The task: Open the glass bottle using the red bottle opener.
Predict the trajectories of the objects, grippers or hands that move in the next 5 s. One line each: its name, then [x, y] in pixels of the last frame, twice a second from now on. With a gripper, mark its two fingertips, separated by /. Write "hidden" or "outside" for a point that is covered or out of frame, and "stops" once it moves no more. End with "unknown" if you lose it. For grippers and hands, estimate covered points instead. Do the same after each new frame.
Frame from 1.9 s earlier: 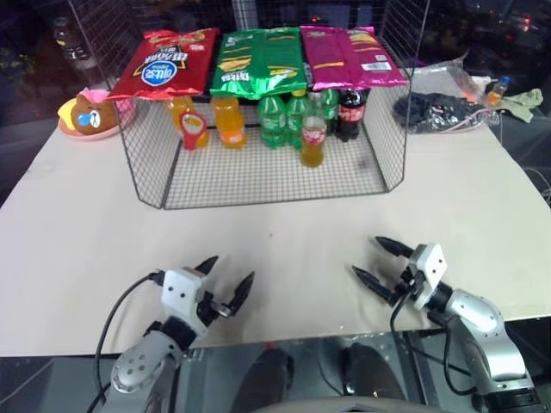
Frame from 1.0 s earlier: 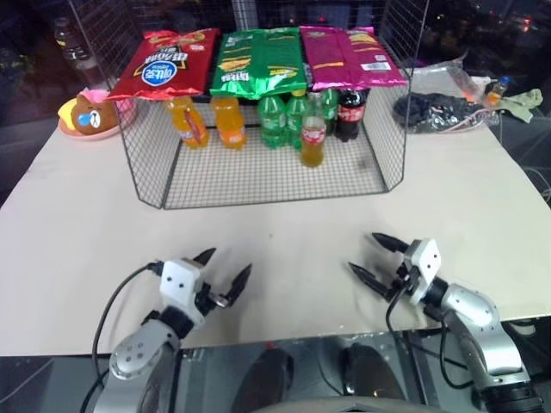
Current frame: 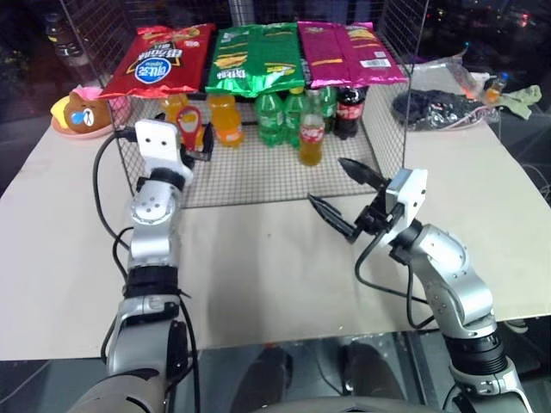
red bottle opener: [189, 126] [194, 121] [200, 117] [216, 132] [269, 166] [322, 200] [326, 202] [328, 203] [328, 204] [323, 195] [323, 192]
left gripper: [165, 113]/[211, 122] [178, 114]/[209, 120] [190, 115]/[206, 117] [212, 133]/[218, 133] [265, 165]/[270, 168] [319, 198]/[323, 203] [322, 197]/[327, 201] [324, 196]/[328, 199] [325, 193]/[329, 196] [318, 184]/[322, 187] [318, 182]/[322, 184]
right gripper: [307, 194]/[338, 158] [307, 195]/[338, 160] [307, 197]/[338, 162] [308, 201]/[338, 168] [312, 214]/[335, 192] [315, 226]/[332, 216] [316, 229]/[328, 221] [311, 235]/[322, 225] [304, 239]/[313, 229] [298, 236]/[306, 227] [300, 225]/[307, 220]

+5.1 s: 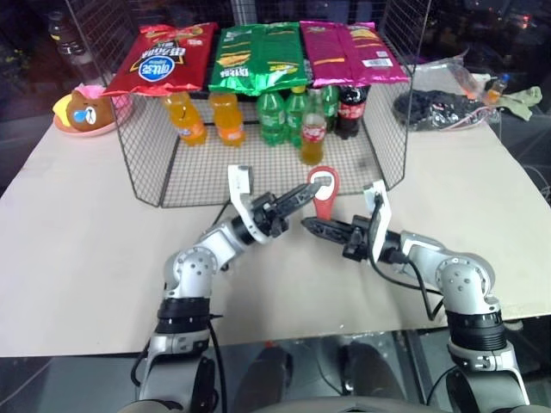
red bottle opener: [324, 192] [323, 194] [368, 169] [366, 169] [366, 159] [366, 157] [368, 151] [372, 151] [371, 154] [367, 153] [361, 147]
glass bottle of amber drink: [314, 130] [314, 130] [316, 130] [316, 130] [314, 130] [313, 129] [313, 128] [313, 126] [315, 128] [294, 159] [283, 194]
metal bottle cap: [316, 91] [316, 91] [319, 91] [317, 91] [313, 91] [311, 91] [310, 91] [314, 91] [317, 94] [292, 123] [278, 158]
left gripper: [318, 182]/[322, 184] [316, 185]/[320, 188] [281, 151]/[306, 161] [298, 128]/[326, 139] [305, 120]/[333, 129] [306, 117]/[330, 126] [308, 116]/[328, 124] [308, 112]/[329, 118] [306, 127]/[327, 133] [284, 150]/[309, 167] [273, 181]/[300, 202]
right gripper: [301, 222]/[307, 219] [301, 225]/[307, 220] [347, 190]/[354, 188] [346, 189]/[352, 186] [349, 179]/[356, 176] [350, 176]/[356, 173] [351, 170]/[358, 168] [355, 170]/[362, 168] [356, 173]/[362, 170] [351, 172]/[358, 169] [344, 167]/[351, 164]

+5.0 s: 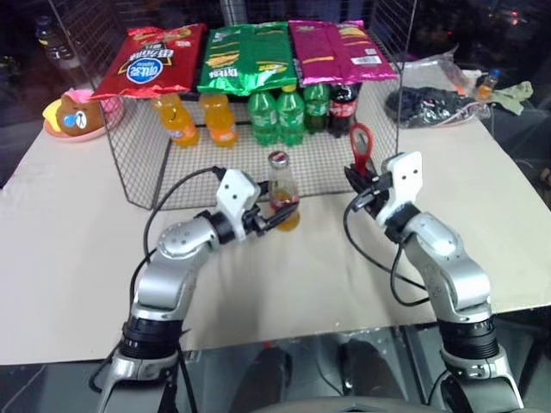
red bottle opener: [361, 147] [356, 147] [356, 148] [355, 150] [355, 151] [308, 169] [297, 165] [294, 165] [293, 163] [292, 160] [293, 157]
left gripper: [273, 181]/[300, 202] [269, 177]/[302, 206] [264, 157]/[299, 183] [270, 162]/[301, 185] [276, 163]/[295, 173] stops
right gripper: [344, 167]/[351, 164] [341, 168]/[348, 165] [341, 169]/[348, 167] [340, 171]/[347, 168] [340, 171]/[347, 169] [310, 173]/[315, 168] [302, 167]/[306, 158] [298, 167]/[301, 159] [296, 163]/[299, 155] [301, 152]/[302, 142] [302, 147]/[302, 138]

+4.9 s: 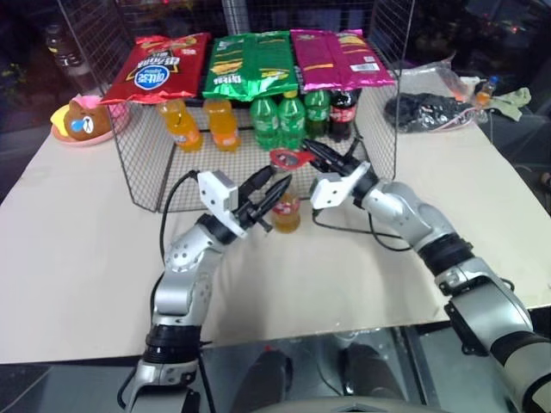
red bottle opener: [294, 158] [290, 151] [298, 138] [312, 133] [316, 136] [326, 137] [334, 139] [336, 149] [339, 160] [342, 188] [349, 211]
metal bottle cap: [282, 162] [275, 171] [270, 178] [261, 203] [221, 300] [216, 305] [211, 309] [211, 309] [212, 309] [213, 308] [216, 306]
left gripper: [274, 166]/[292, 175] [276, 165]/[295, 174] [277, 165]/[297, 175] [276, 169]/[298, 180] [271, 185]/[303, 200] [268, 188]/[300, 204] [273, 183]/[301, 202] [270, 187]/[300, 209] [267, 191]/[298, 216] [241, 205]/[269, 231] [199, 222]/[232, 243]
right gripper: [302, 149]/[303, 139] [300, 140]/[300, 130] [306, 135]/[308, 125] [316, 137]/[321, 128] [320, 140]/[325, 131] [326, 142]/[333, 135] [331, 145]/[338, 139] [333, 156]/[340, 150] [335, 167]/[342, 162] [344, 205]/[355, 194] [361, 240]/[378, 218]

